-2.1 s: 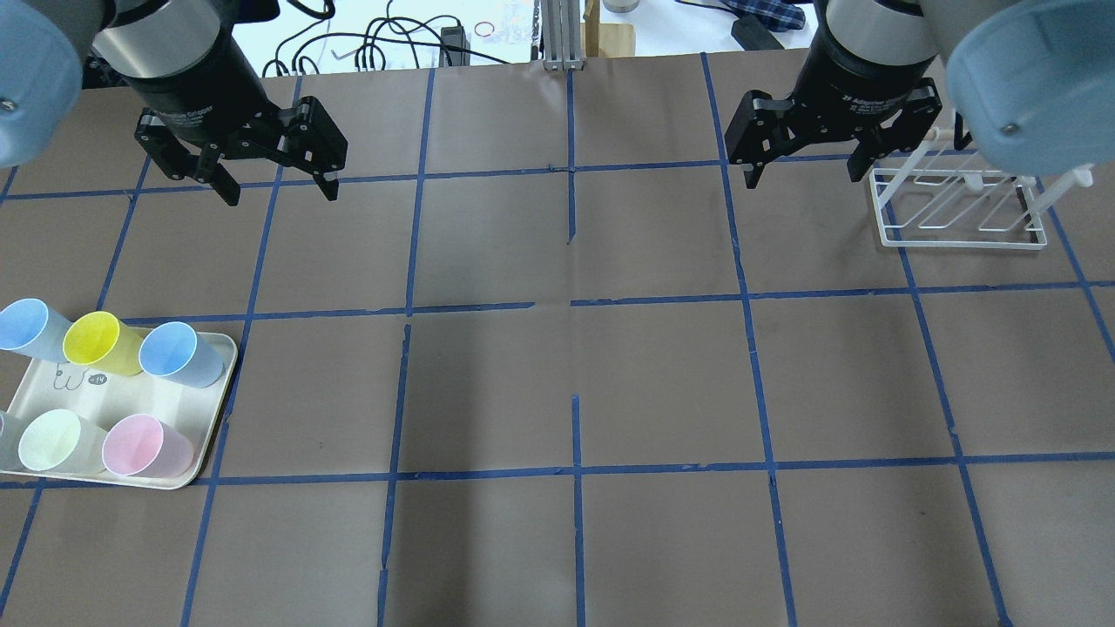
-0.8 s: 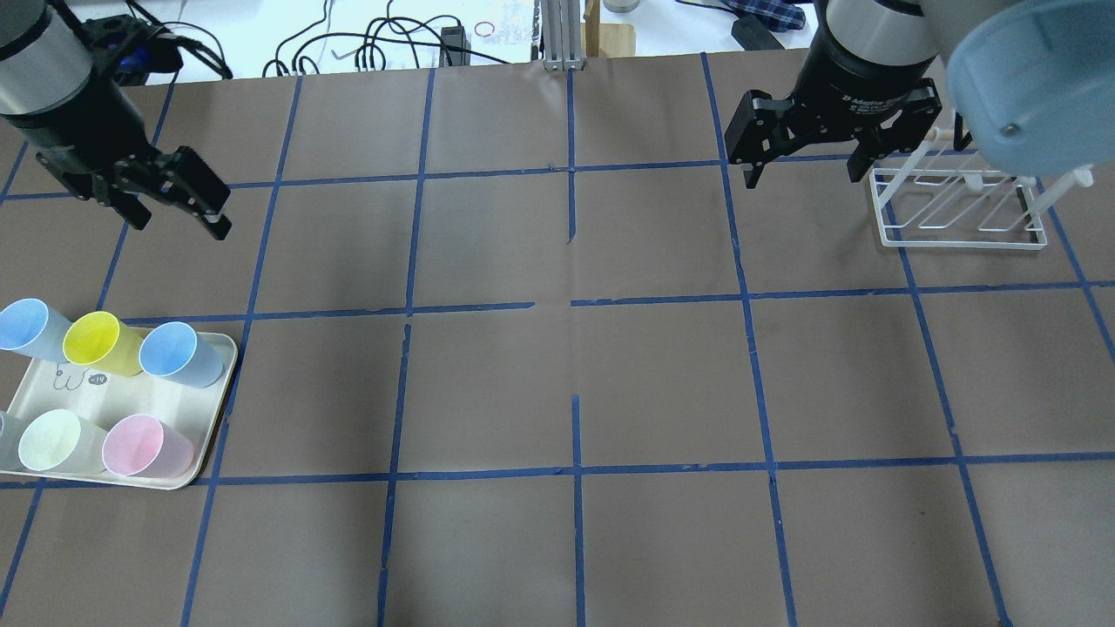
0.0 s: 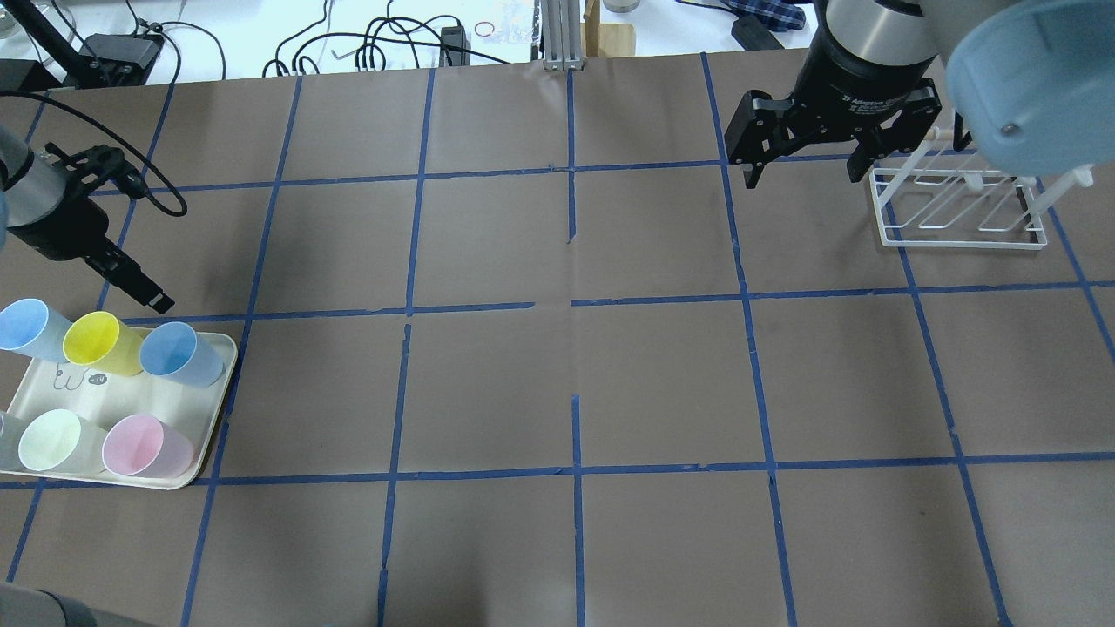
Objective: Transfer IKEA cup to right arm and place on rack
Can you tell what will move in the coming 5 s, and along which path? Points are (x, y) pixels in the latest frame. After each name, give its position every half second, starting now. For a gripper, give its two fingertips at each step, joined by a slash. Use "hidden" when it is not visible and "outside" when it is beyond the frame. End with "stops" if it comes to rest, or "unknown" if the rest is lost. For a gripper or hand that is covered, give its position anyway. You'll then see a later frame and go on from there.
light blue cup: (183, 355) (183, 355) (183, 355) (184, 345) (183, 319) (258, 277) (355, 236) (456, 213) (558, 190) (654, 174) (681, 183)
robot's left gripper: (129, 276)/(165, 306) (146, 305)/(173, 338) (157, 316)/(179, 345) (167, 328)/(172, 334) (153, 303)/(153, 304) (194, 267)/(194, 268) (330, 231)/(331, 230) (449, 216)/(449, 215) (558, 202)/(558, 201) (625, 200)/(625, 199) (652, 209)/(652, 207)
robot's right gripper: (753, 179)/(848, 175) (753, 180)/(848, 175) (753, 180)/(848, 175) (753, 180)/(848, 175) (753, 179)/(848, 174) (755, 178)/(850, 174) (770, 161)/(866, 158) (827, 124)/(924, 135) (895, 94)/(984, 129) (961, 76)/(1026, 137) (1015, 54)/(1043, 143)

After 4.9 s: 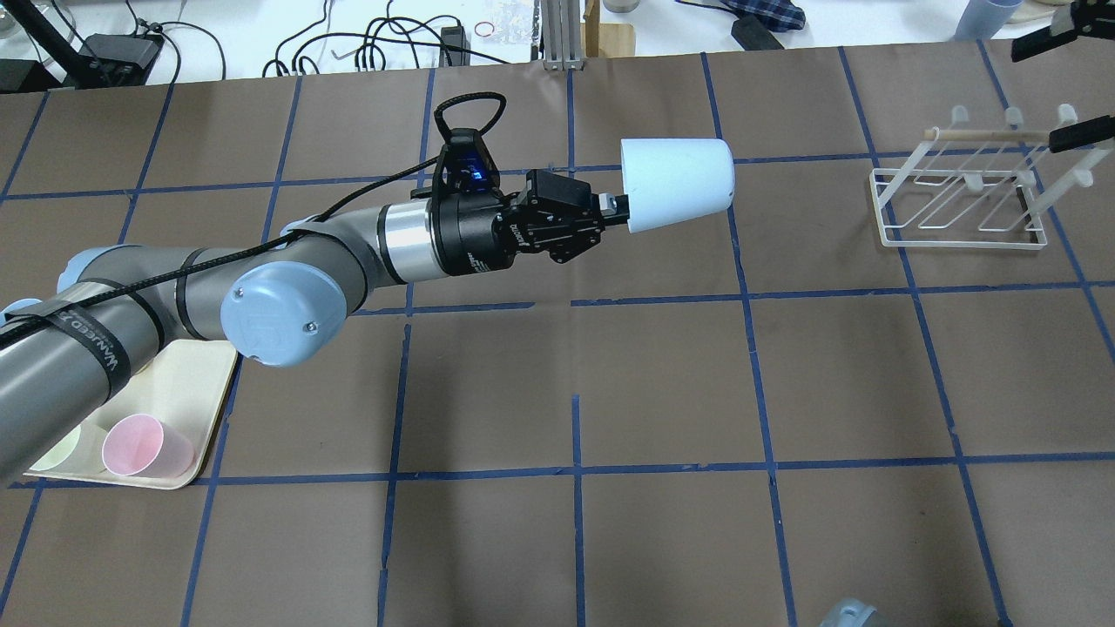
light blue cup: (676, 183) (693, 183) (708, 181) stops
robot's left gripper: (646, 207)/(646, 206) (664, 208)/(664, 207) (678, 207)/(678, 206) stops
robot's right gripper: (1011, 56)/(1047, 139) (997, 68)/(1015, 163) (942, 108)/(959, 209) (916, 109)/(927, 218) (886, 95)/(890, 204) (821, 88)/(827, 195) (792, 99)/(802, 206) (754, 111)/(770, 217) (746, 118)/(763, 224) (741, 129)/(758, 232) (719, 141)/(739, 241)

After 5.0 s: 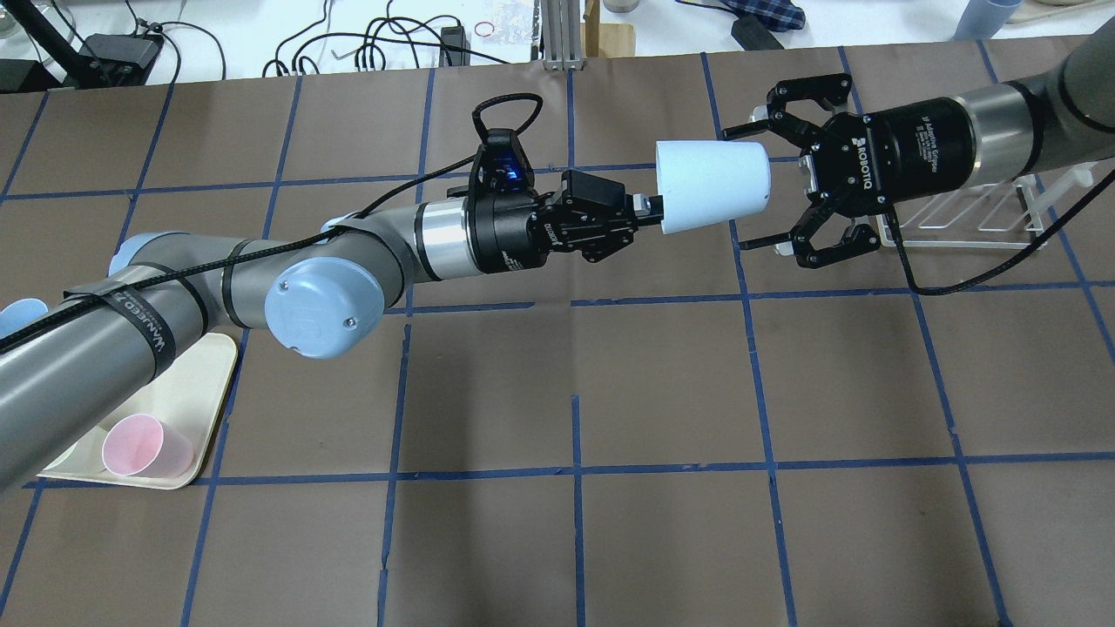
light blue cup: (713, 183) (713, 183) (711, 190) (709, 190) (754, 166) (800, 194) (857, 234) (912, 216) (956, 189) (985, 173) (979, 178)
robot's left gripper: (681, 208)/(681, 207) (681, 208)/(681, 207) (681, 210)/(680, 208) (675, 224)/(672, 188) (616, 203)/(609, 155) (515, 226)/(520, 185) (439, 240)/(469, 209) (316, 240)/(374, 233) (224, 215)/(307, 212) (251, 218)/(344, 212) (233, 216)/(322, 214)
robot's right gripper: (720, 141)/(739, 241) (718, 139)/(738, 237) (716, 149)/(731, 226) (717, 151)/(731, 222) (760, 115)/(771, 188) (801, 152)/(825, 216) (846, 211)/(890, 256) (914, 182)/(967, 209) (966, 156)/(1023, 165) (973, 155)/(1028, 158) (964, 165)/(1017, 168)

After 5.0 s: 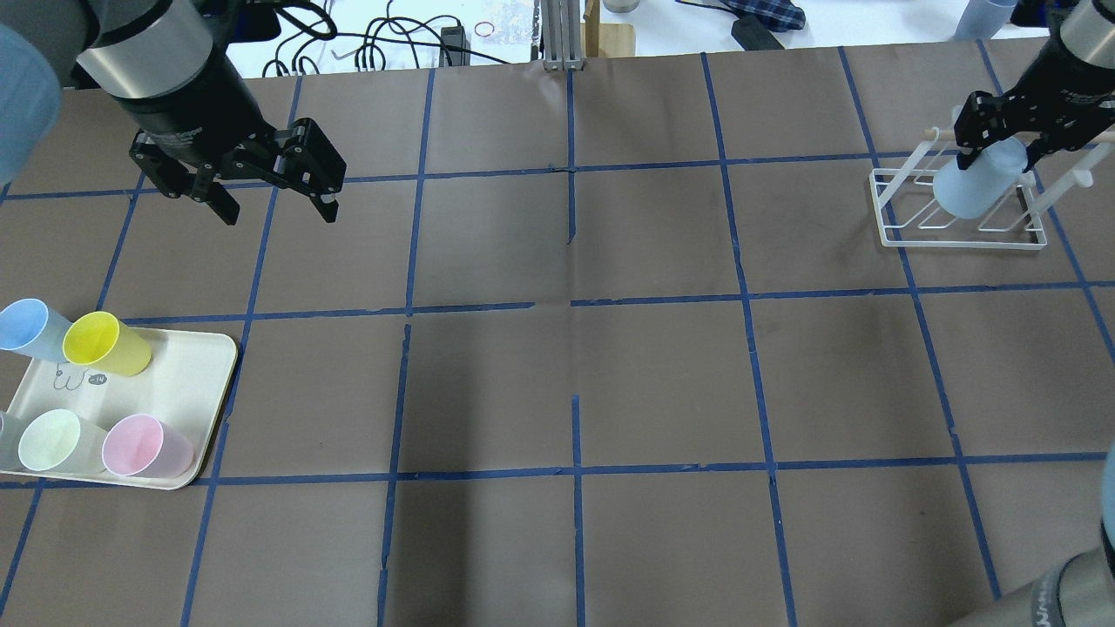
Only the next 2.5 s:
light blue cup: (979, 178) (964, 197) stops
robot's right gripper: (964, 164)/(1017, 167) (955, 165)/(1018, 169) (935, 142)/(1015, 144) (848, 147)/(940, 148) (771, 179)/(870, 175) (752, 190)/(850, 184)

